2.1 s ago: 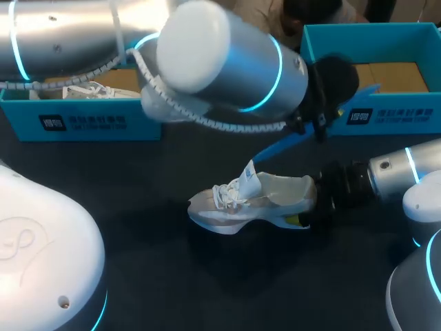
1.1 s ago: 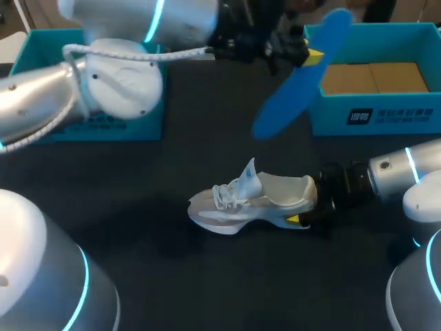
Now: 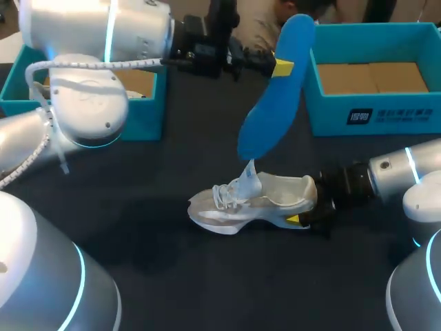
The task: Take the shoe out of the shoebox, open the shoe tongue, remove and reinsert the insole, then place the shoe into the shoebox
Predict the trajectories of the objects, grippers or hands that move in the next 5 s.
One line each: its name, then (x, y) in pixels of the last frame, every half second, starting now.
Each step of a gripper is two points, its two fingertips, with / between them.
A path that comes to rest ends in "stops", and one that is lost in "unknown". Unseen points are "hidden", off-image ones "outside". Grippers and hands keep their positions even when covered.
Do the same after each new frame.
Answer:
blue and black insole: (277, 91) (278, 94) (278, 96) (279, 107) (283, 117) (284, 122) (283, 119) (281, 111) (280, 105) stops
robot's left gripper: (291, 68)/(291, 69) (280, 47)/(280, 47) (283, 50)/(283, 50) (286, 72)/(286, 72) (288, 78)/(288, 77) (289, 82)/(289, 82) (288, 83)/(288, 82) (287, 72)/(287, 72) (285, 64)/(285, 64) stops

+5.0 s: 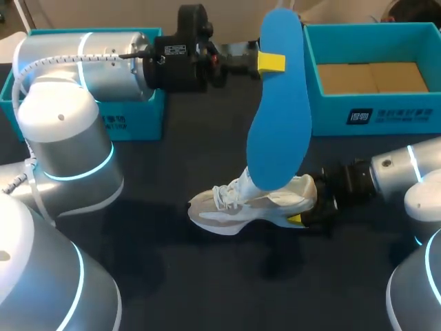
robot's right gripper: (288, 220)/(286, 191) (292, 213)/(290, 184) (296, 206)/(295, 177) (293, 203)/(294, 171) (294, 200)/(295, 166) (292, 195)/(291, 164) (287, 196)/(287, 166) (290, 193)/(288, 163) (278, 190)/(273, 163) (270, 195)/(267, 177) (265, 193)/(265, 187)

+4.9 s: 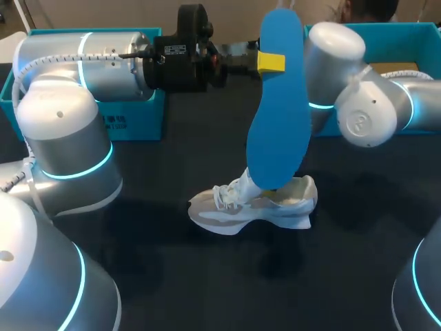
white and beige sneaker: (252, 202) (253, 201) (254, 193) (254, 185) (254, 178) (251, 180) (247, 181) (247, 190) (246, 194) stops
robot's right gripper: (265, 194)/(265, 184) (265, 190)/(265, 189) (273, 173)/(273, 173) (271, 176)/(272, 176) (272, 178)/(273, 178) (271, 175)/(272, 175) (264, 185)/(265, 185) (264, 199)/(265, 199) (255, 199)/(263, 200) (246, 187)/(275, 196) (253, 183)/(282, 192)

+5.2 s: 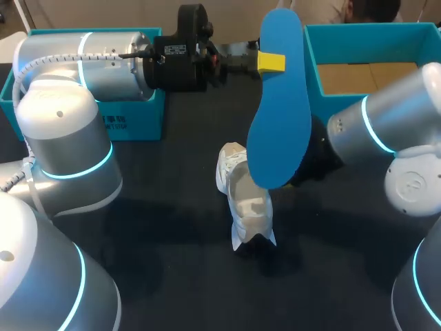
blue and black insole: (279, 103) (279, 103) (279, 103) (279, 103) (279, 103) (279, 103) (279, 103) (270, 107) (255, 112) (245, 106) (235, 96)
robot's left gripper: (285, 64)/(285, 64) (285, 64)/(285, 64) (285, 64)/(285, 64) (285, 64)/(285, 64) (285, 64)/(285, 64) (285, 64)/(285, 64) (285, 64)/(285, 64) (281, 75)/(281, 74) (255, 87)/(254, 88) (245, 100)/(245, 102) (237, 92)/(237, 94)
robot's right gripper: (249, 174)/(277, 184) (260, 160)/(283, 173) (280, 145)/(291, 162) (292, 132)/(293, 156) (288, 129)/(288, 154) (294, 119)/(294, 146) stops

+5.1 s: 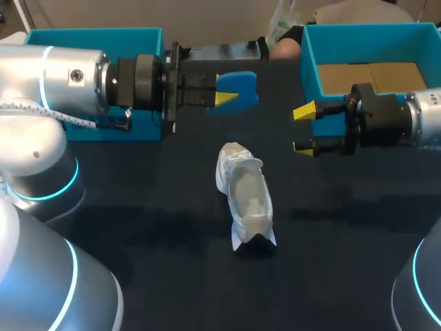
blue and black insole: (234, 94) (233, 118) (233, 124) (232, 130) (233, 135) (236, 141) (244, 142) (252, 144) (252, 144) (254, 142) (258, 148)
robot's left gripper: (238, 91)/(238, 94) (234, 116)/(234, 118) (231, 127)/(231, 129) (231, 134)/(231, 136) (229, 143)/(229, 144) (236, 154)/(236, 155) (249, 156)/(249, 157) (255, 157)/(255, 158) (254, 160)/(254, 161) (249, 157)/(247, 165) (228, 142)/(219, 163)
robot's right gripper: (294, 119)/(294, 146) (294, 118)/(294, 146) (293, 118)/(293, 146) (293, 118)/(293, 146) (293, 118)/(293, 146) (267, 117)/(268, 146) (250, 120)/(251, 145) (251, 123)/(251, 137) (252, 129)/(252, 130) (255, 130)/(255, 132) (259, 136)/(259, 137)

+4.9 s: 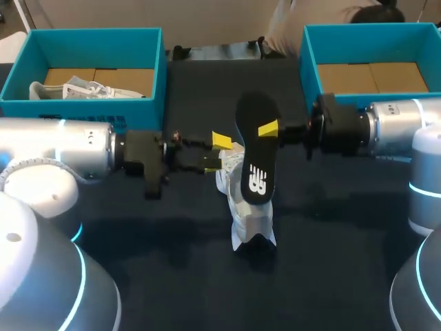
blue and black insole: (258, 146) (257, 153) (255, 155) (253, 153) stops
robot's left gripper: (231, 145)/(223, 164) (232, 129)/(212, 154) (237, 123)/(208, 146) (241, 122)/(208, 144) (250, 116)/(211, 138) (265, 111)/(222, 128) (266, 119)/(222, 131) (279, 117)/(234, 124) (282, 116)/(238, 122) (282, 115)/(237, 122) (272, 115)/(227, 127)
robot's right gripper: (258, 134)/(258, 136) (257, 142)/(257, 143) (255, 147)/(255, 148) (252, 141)/(252, 142) stops

